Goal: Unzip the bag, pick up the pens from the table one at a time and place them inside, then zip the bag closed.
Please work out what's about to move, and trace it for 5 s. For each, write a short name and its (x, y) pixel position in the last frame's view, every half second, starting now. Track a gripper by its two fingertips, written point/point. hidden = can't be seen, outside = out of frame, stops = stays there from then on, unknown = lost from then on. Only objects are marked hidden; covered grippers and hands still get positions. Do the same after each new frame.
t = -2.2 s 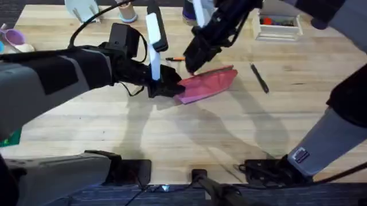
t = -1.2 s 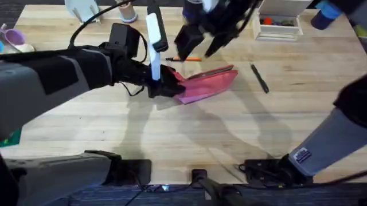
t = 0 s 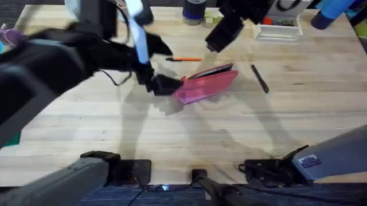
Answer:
robot's left gripper: (173, 56)/(183, 80) (156, 48)/(171, 78) stops
robot's right gripper: (210, 45)/(228, 22) (213, 11)/outside (224, 37)/outside (230, 53)/(217, 16) (225, 37)/(225, 37) (218, 50)/(218, 50) (212, 61)/(212, 61) (209, 71)/(209, 71) (206, 78)/(206, 78) (207, 82)/(205, 79) (212, 90)/(201, 70)

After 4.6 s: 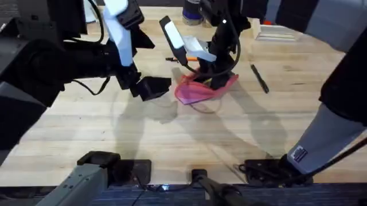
robot's right gripper: (209, 86)/(203, 75) (212, 90)/(201, 70) (217, 85)/(206, 62) (234, 74)/(224, 44) (238, 65)/(247, 37) (251, 53)/(276, 37) (261, 50)/(290, 39) (258, 52)/(285, 42) (253, 62)/(277, 56) (245, 70)/(267, 66) (245, 74)/(264, 70)

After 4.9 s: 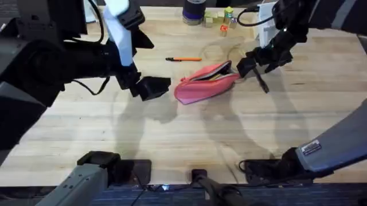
black pen: (260, 78) (258, 78) (257, 76) (257, 66) (250, 60) (231, 67) (215, 73) (211, 75) hidden hidden hidden
robot's right gripper: (243, 74)/(265, 70) (253, 71)/(259, 70) (256, 69)/(256, 69) (261, 48)/(261, 48) (246, 44)/(246, 44) (224, 66)/(224, 66) (221, 69)/(221, 69) (213, 75)/(213, 75) (203, 77)/(203, 77) (200, 82)/(200, 82) (207, 93)/(192, 71)

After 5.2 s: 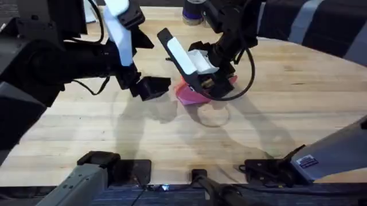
robot's left gripper: (154, 47)/(169, 77) (154, 47)/(169, 77) (153, 47)/(168, 77) (154, 41)/(167, 70) (163, 28)/(174, 54) (167, 34)/(176, 56) (176, 42)/(183, 63) (175, 52)/(182, 70) (178, 60)/(180, 66) (180, 62)/(180, 63) (178, 60)/(178, 60)
robot's right gripper: (207, 93)/(192, 71) (208, 91)/(197, 65) (209, 89)/(205, 60) (216, 75)/(224, 49) stops

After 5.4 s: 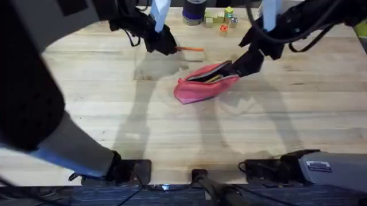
orange pen with black cap: (185, 49) (203, 38) (212, 42) (214, 56) (216, 69) hidden hidden hidden hidden hidden hidden
robot's left gripper: (177, 47)/(177, 47) (183, 32)/(183, 32) (208, 42)/(208, 42) (214, 52)/(214, 52) (213, 70)/(213, 70) (207, 80)/(207, 80) (201, 80)/(207, 83) (195, 76)/(215, 87) (197, 66)/(215, 82) (171, 55)/(185, 77) (150, 59)/(161, 81)
robot's right gripper: (228, 66)/(239, 44) (250, 54)/(267, 35) (260, 48)/(280, 28) (262, 47)/(284, 27) (262, 47)/(284, 27) (262, 47)/(284, 27) (262, 47)/(284, 27) (262, 47)/(284, 27) (262, 47)/(284, 27) (246, 53)/(265, 29) (244, 54)/(262, 30)

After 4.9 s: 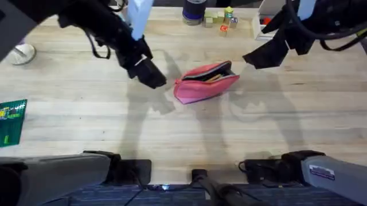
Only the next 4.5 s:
robot's left gripper: (154, 58)/(165, 79) (141, 59)/(146, 84) (134, 50)/(136, 80) (139, 63)/(141, 90) (145, 64)/(148, 91) (149, 59)/(153, 86) stops
robot's right gripper: (244, 54)/(262, 30) (243, 55)/(260, 30) (222, 65)/(235, 35) (212, 70)/(222, 38) (205, 77)/(213, 43) (202, 77)/(212, 45) (196, 75)/(211, 47) (178, 82)/(192, 57) (171, 85)/(185, 63) (165, 79)/(179, 58)

